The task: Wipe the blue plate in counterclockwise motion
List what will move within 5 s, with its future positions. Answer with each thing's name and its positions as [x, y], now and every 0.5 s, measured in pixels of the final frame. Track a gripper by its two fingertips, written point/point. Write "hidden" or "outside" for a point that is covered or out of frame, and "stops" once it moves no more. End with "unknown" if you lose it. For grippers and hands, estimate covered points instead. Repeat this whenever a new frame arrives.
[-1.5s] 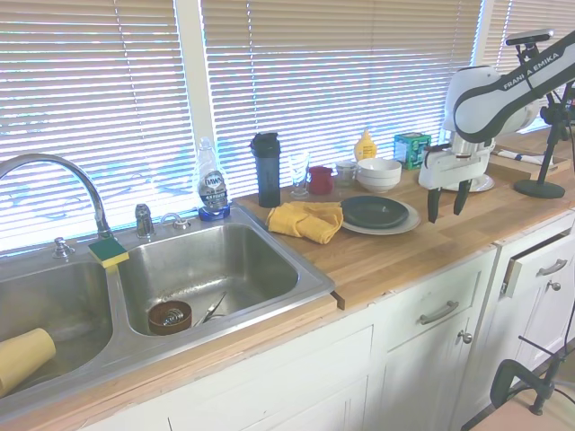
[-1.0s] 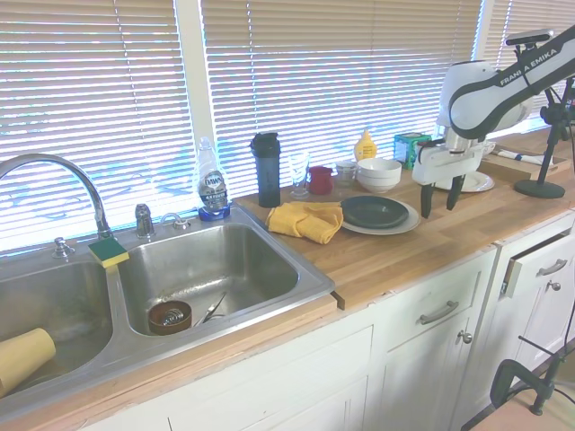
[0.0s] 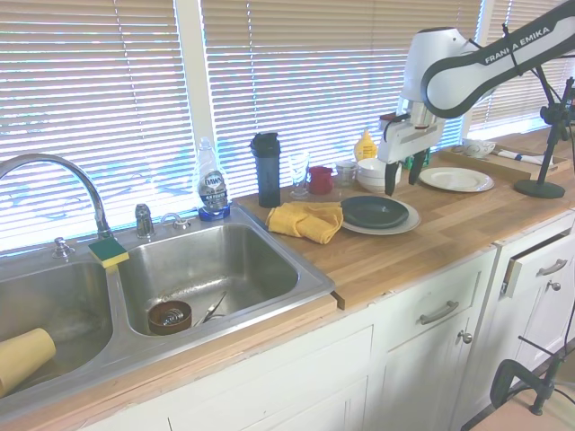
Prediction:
gripper: [410, 184]/[390, 193] [386, 166]/[366, 178] [357, 165]/[338, 179] [336, 179]/[319, 195] [319, 196]/[302, 214] [312, 214]/[295, 234] [311, 217]/[293, 237] [310, 209]/[291, 229] [310, 208]/[291, 228] [310, 211]/[294, 228] [307, 216]/[300, 223]

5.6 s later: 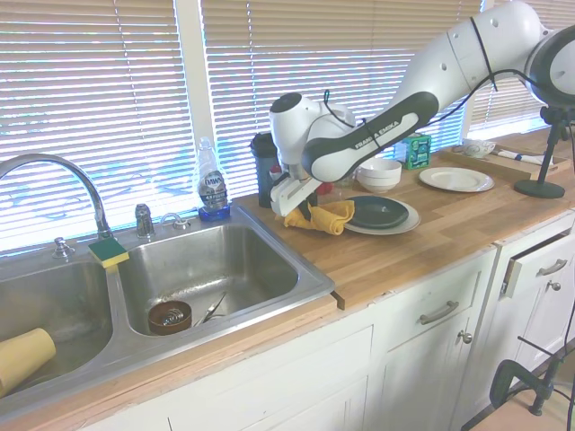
yellow towel: [317, 215] [324, 205] [333, 195] [347, 190] [359, 187] [371, 186] [384, 192] [380, 203] [379, 208] stops
gripper: [311, 215]/[310, 215] [323, 196]/[322, 197] [337, 179]/[336, 180] [354, 175]/[354, 175] [367, 172]/[366, 172] [380, 174]/[379, 174] [394, 180]/[393, 180] [380, 199]/[379, 200] [377, 211]/[376, 211] [369, 207]/[368, 207] [360, 211]/[360, 211]

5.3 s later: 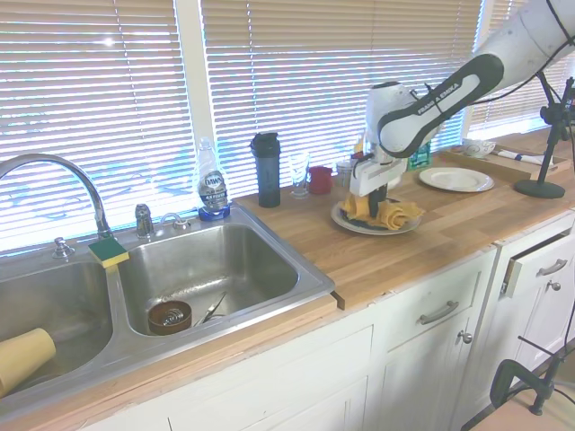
yellow towel: [381, 211] [393, 207] [392, 203] [375, 204] [368, 207] [383, 209] [393, 207] [380, 205] [369, 205] [383, 209] [387, 209]
gripper: [376, 214]/[375, 215] [393, 215]/[392, 215] [393, 210]/[393, 211] [372, 209]/[371, 209] [361, 211]/[361, 212] [383, 214]/[383, 215] [396, 214]/[395, 214] [378, 209]/[377, 209] [362, 207]/[361, 207] [382, 214]/[381, 214] [397, 214]/[396, 214]

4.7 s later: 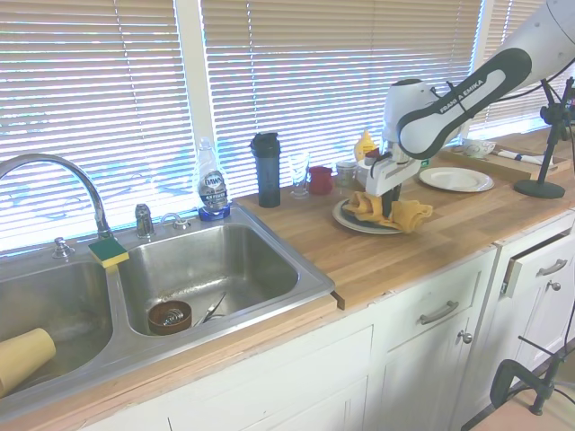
yellow towel: [389, 210] [386, 209] [384, 207] [386, 203] [405, 194] [419, 193] [429, 193] [426, 191] [425, 194] [426, 198] [426, 199]
gripper: [389, 214]/[389, 215] [393, 213]/[392, 213] [371, 213]/[370, 213] [386, 204]/[385, 205] [409, 188]/[408, 189] [424, 190]/[424, 190] [437, 192]/[437, 192] [436, 188]/[435, 188] [417, 202]/[416, 202] [425, 204]/[425, 204] [423, 204]/[423, 204]

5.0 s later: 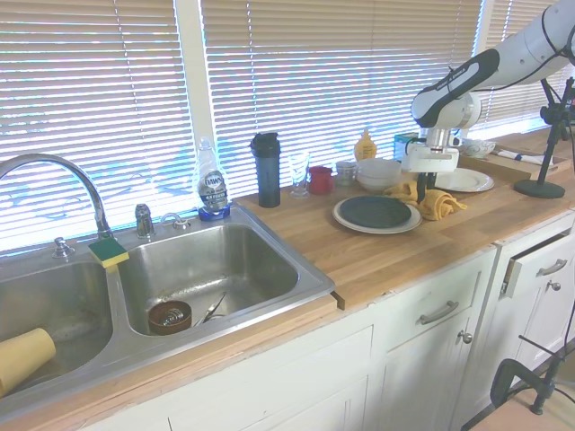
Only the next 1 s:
gripper: [423, 204]/[423, 204] [427, 204]/[420, 204] [434, 196]/[420, 198]

